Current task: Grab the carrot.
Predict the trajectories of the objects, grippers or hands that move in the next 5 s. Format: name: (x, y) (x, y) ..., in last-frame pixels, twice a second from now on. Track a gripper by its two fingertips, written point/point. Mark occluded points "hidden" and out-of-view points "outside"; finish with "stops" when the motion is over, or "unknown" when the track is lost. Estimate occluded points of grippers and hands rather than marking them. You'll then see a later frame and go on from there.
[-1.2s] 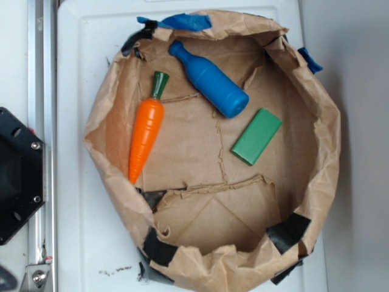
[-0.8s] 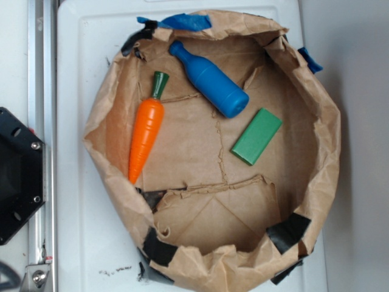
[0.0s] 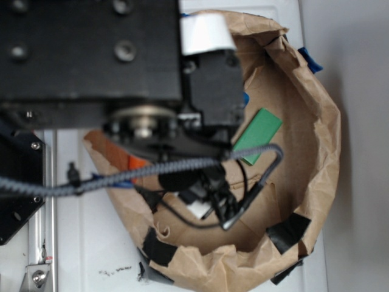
orange toy carrot: (146, 127) (146, 127) (146, 127) (146, 127) (146, 127) (146, 127) (146, 127) (151, 125) (154, 124) (155, 122) (154, 121)
robot's right gripper: (140, 136)/(194, 192) (174, 105)/(222, 149) (177, 104)/(222, 150) (180, 104)/(223, 147) (165, 91)/(208, 133) (152, 77)/(193, 116) (144, 79)/(181, 119) (151, 81)/(181, 121) (157, 83)/(187, 123) (164, 88)/(187, 117) (163, 88)/(185, 117)

